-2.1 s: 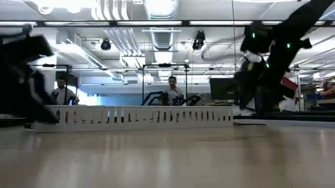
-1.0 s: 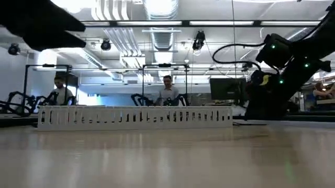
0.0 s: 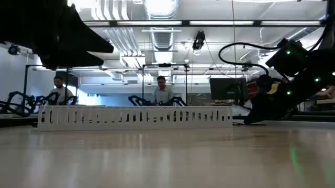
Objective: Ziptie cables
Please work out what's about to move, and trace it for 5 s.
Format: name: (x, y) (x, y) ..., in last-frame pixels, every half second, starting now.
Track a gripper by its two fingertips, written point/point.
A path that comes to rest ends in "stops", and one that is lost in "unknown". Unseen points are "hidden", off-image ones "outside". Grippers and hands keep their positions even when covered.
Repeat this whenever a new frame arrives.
white slotted cable duct: (135, 118) (135, 118) (135, 118) (135, 118) (135, 118) (135, 118) (135, 118) (135, 118) (132, 118) (127, 118) (122, 118)
long white duct cover: (287, 124) (287, 124) (287, 124) (287, 124) (287, 124) (287, 124) (287, 124) (287, 124) (278, 119) (267, 112) (259, 105)
thin black cables: (157, 122) (157, 122) (157, 122) (157, 122) (157, 122) (157, 122) (157, 122) (157, 122) (155, 122) (152, 122) (148, 122)
left gripper: (114, 50)/(104, 63) (119, 60)/(107, 71) (123, 69)/(110, 80) (130, 78)/(116, 87) (148, 81)/(134, 90) (166, 85)/(151, 93) (166, 100)/(153, 104) (168, 107)/(155, 107) (161, 115)/(152, 111) (151, 123)/(147, 115) (141, 127)/(141, 117)
right gripper: (244, 123)/(248, 120) (232, 123)/(229, 120) (233, 123)/(230, 120) (233, 123)/(231, 120) (233, 124)/(231, 120) (233, 124)/(230, 120) (233, 124)/(230, 120) (233, 124)/(230, 120) (225, 117)/(224, 114) (216, 110)/(216, 105) (209, 101)/(210, 96)

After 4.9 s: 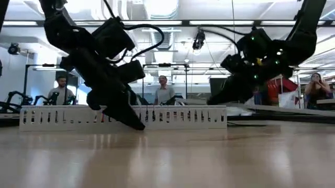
white slotted cable duct: (124, 118) (113, 118) (109, 118) (114, 118) (115, 118) (116, 116) (116, 114) (114, 115) (114, 118) stops
long white duct cover: (259, 107) (259, 96) (259, 90) (259, 98) (257, 103) (249, 105) (248, 108) (251, 110) (250, 114) (243, 122) (236, 130)
thin black cables: (150, 122) (143, 123) (140, 123) (144, 122) (145, 122) (146, 121) (146, 119) (145, 120) stops
left gripper: (143, 129)/(143, 119) (135, 119)/(130, 112) (144, 107)/(149, 106) (156, 117)/(150, 113) (152, 127)/(148, 118) (151, 129)/(147, 119) (149, 130)/(146, 119) (147, 129)/(146, 119) (148, 129)/(146, 120) (156, 129)/(144, 122) (164, 129)/(142, 124)
right gripper: (208, 103)/(210, 99) (213, 93)/(210, 88) (219, 88)/(211, 82) (221, 102)/(212, 91) (221, 108)/(210, 96) (219, 110)/(208, 97) (218, 111)/(208, 99) (218, 106)/(210, 99) (217, 99)/(210, 97) (217, 99)/(205, 97) (217, 99)/(201, 96)

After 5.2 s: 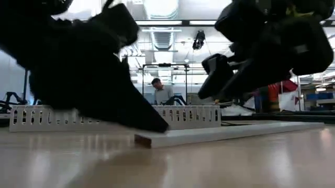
long white duct cover: (233, 133) (234, 133) (234, 134) (234, 134) (240, 114) (249, 85) (251, 91) (252, 98) (248, 100) (251, 101) (248, 103)
left gripper: (167, 129)/(141, 125) (170, 119)/(147, 118) (173, 109)/(153, 110) (176, 99)/(158, 103) (142, 56)/(130, 67) (145, 69)/(138, 76) (157, 97)/(151, 98) (161, 119)/(155, 113) (155, 128)/(152, 119) stops
right gripper: (217, 99)/(199, 96) (218, 112)/(197, 108) (218, 125)/(194, 119) (219, 138)/(191, 131) (214, 114)/(194, 107) (205, 82)/(198, 77) (201, 93)/(195, 88) (206, 104)/(199, 98) (204, 104)/(197, 97) (204, 103)/(198, 97) (205, 106)/(198, 98)

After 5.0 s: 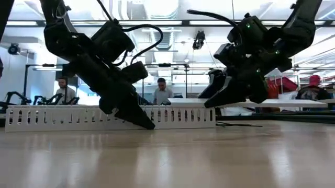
white slotted cable duct: (110, 118) (110, 118) (110, 117) (109, 117) (108, 118) (108, 117) (109, 117) (107, 117) (104, 117) stops
thin black cables: (141, 122) (141, 122) (141, 122) (140, 122) (139, 122) (138, 122) (139, 122) (137, 122) (136, 122) (134, 122) (133, 123)
right gripper: (205, 106)/(198, 98) (206, 109)/(200, 101) (207, 108)/(200, 102) (205, 108)/(199, 102) (204, 108)/(198, 103) (208, 107)/(201, 103) (211, 108)/(204, 103) (210, 108)/(202, 104) (208, 108)/(200, 104) (206, 107)/(197, 104) (204, 105)/(194, 104)

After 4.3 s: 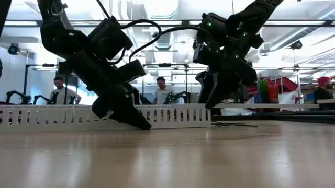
white slotted cable duct: (103, 118) (102, 118) (101, 118) (101, 118) (101, 118) (102, 118) (101, 118) (102, 118) (103, 118) (104, 118) (110, 118)
left gripper: (150, 128)/(146, 119) (151, 128)/(147, 119) (153, 128)/(147, 119) (153, 128)/(148, 119) (153, 128)/(148, 119) (153, 128)/(148, 119) (153, 128)/(148, 119) (154, 128)/(149, 119) (154, 128)/(149, 119) (155, 128)/(150, 119) (159, 128)/(153, 119)
right gripper: (207, 108)/(198, 104) (205, 106)/(195, 104) (203, 104)/(192, 103) (192, 103)/(185, 99) (183, 103)/(174, 102) (178, 110)/(174, 105) (177, 110)/(174, 105) (175, 110)/(172, 105) stops

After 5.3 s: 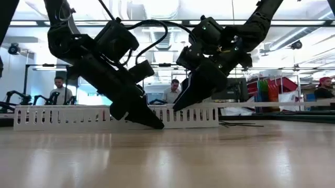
white slotted cable duct: (116, 118) (115, 118) (115, 118) (115, 118) (119, 118) (122, 118) (124, 118) (125, 117) (128, 117) (131, 117) (131, 117)
thin black cables: (145, 122) (145, 122) (144, 122) (145, 122) (148, 122) (152, 122) (153, 122) (154, 122) (157, 122) (159, 122) (160, 122)
left gripper: (163, 127)/(157, 119) (163, 127)/(157, 119) (163, 127)/(157, 119) (163, 127)/(157, 119) (167, 127)/(160, 119) (171, 127)/(164, 119) (172, 127)/(165, 118) (168, 126)/(161, 118) (139, 125)/(134, 116) (124, 124)/(121, 115) (127, 124)/(124, 115)
right gripper: (174, 110)/(173, 105) (173, 110)/(172, 105) (172, 110)/(171, 105) (171, 110)/(170, 105) (170, 110)/(169, 105) (168, 111)/(167, 105) (167, 110)/(167, 105) (166, 110)/(167, 106) (166, 111)/(167, 106) (169, 112)/(169, 106) (170, 113)/(170, 107)

